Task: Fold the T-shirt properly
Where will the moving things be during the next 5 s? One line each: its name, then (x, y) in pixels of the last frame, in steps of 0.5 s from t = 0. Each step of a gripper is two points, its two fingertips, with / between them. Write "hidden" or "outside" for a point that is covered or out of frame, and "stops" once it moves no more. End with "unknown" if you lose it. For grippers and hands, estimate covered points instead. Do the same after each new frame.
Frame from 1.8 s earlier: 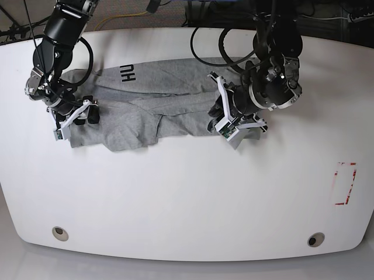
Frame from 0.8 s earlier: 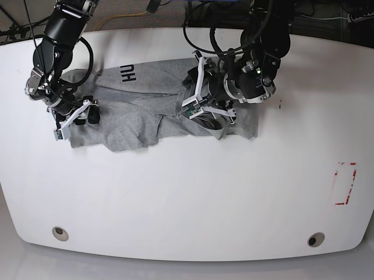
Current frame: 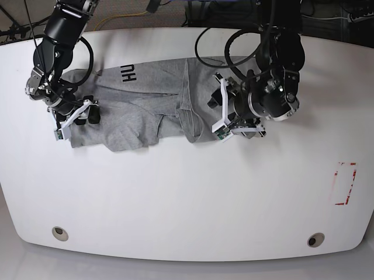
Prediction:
grey T-shirt with black lettering: (162, 102) (164, 101) (164, 101) (164, 101) (164, 102) (164, 102) (167, 103) (187, 103) (202, 103) (205, 102) (206, 102)
robot's left gripper: (221, 123)/(209, 110) (209, 136)/(198, 121) (237, 100)/(233, 96) (240, 93)/(237, 90) (246, 100)/(242, 97) (256, 100)/(253, 98) (256, 100)/(253, 98) (251, 98)/(248, 96) (249, 96)/(246, 93) (246, 96)/(243, 93) (286, 108)/(282, 106)
robot's right gripper: (96, 124)/(85, 124) (99, 123)/(87, 124) (75, 139)/(59, 136) (79, 120)/(65, 115) (92, 116)/(79, 112) (97, 112)/(90, 110) (94, 116)/(92, 116) (148, 115)/(146, 116) (211, 114)/(209, 115) (245, 117)/(225, 128) (227, 105)/(206, 122)

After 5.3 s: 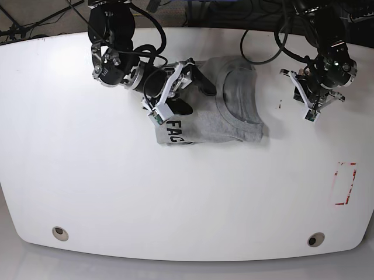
grey T-shirt with black lettering: (207, 101) (206, 101) (205, 101) (205, 100) (209, 100) (210, 98) (209, 98) (207, 106) (224, 114) (249, 121) (253, 120)
robot's left gripper: (301, 103)/(297, 101) (268, 104)/(265, 102) (235, 94)/(231, 91) (248, 94)/(245, 91) (257, 118)/(254, 115) (275, 150)/(272, 147) (257, 99)/(254, 96) (248, 110)/(245, 107) (252, 144)/(250, 141) (270, 157)/(266, 153) (261, 123)/(248, 112)
robot's right gripper: (213, 95)/(192, 110) (203, 108)/(183, 121) (178, 137)/(170, 140) (162, 141)/(155, 144) (163, 127)/(156, 131) (163, 117)/(155, 122) (170, 125)/(162, 131) (161, 119)/(153, 124) (172, 107)/(165, 111) (222, 95)/(215, 101) (223, 98)/(216, 104)

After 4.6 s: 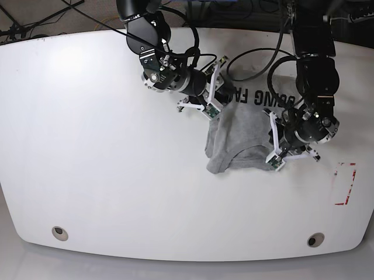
grey T-shirt with black lettering: (254, 123) (252, 119) (288, 118) (342, 111) (358, 109) stops
robot's left gripper: (275, 150)/(270, 145) (260, 119)/(246, 108) (308, 121)/(293, 113) (370, 109)/(356, 103) outside/(363, 130) (322, 134)/(305, 128) (279, 79)/(260, 75) (269, 15)/(254, 11) outside outside (267, 9)/(256, 9)
robot's right gripper: (229, 96)/(222, 102) (218, 97)/(212, 104) (182, 118)/(173, 124) (166, 114)/(158, 120) (161, 108)/(153, 114) (140, 121)/(132, 126) (120, 78)/(111, 81) (113, 23)/(105, 25) outside (140, 7)/(133, 6) (136, 16)/(129, 16)

